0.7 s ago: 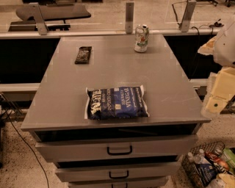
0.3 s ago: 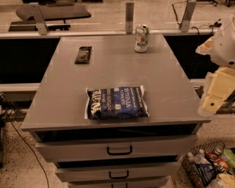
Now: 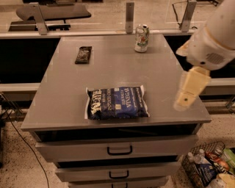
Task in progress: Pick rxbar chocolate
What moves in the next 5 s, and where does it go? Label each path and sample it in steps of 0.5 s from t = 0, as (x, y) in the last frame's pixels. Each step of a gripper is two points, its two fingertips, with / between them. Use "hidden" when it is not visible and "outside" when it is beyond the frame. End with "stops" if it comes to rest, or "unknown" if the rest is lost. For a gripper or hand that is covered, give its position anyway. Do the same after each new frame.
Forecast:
robot gripper: (179, 107)/(177, 53) (142, 90)/(148, 45) (129, 84)/(138, 42) (121, 81)/(132, 41) (105, 74)/(119, 39) (90, 67)/(107, 39) (80, 64)/(99, 40) (81, 63)/(98, 42) (81, 63)/(98, 44) (81, 64)/(98, 45) (81, 62)/(95, 47)

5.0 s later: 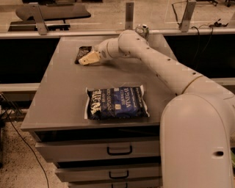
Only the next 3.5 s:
dark chocolate rxbar: (83, 55) (83, 54) (83, 53) (83, 52) (83, 51) (84, 49) (87, 48) (89, 47)
robot gripper: (81, 62)/(95, 47) (81, 61)/(92, 48) (82, 60)/(91, 48) (82, 58)/(90, 49) (83, 56)/(90, 48) (85, 54)/(91, 48) (89, 50)/(92, 46) (91, 47)/(94, 45)

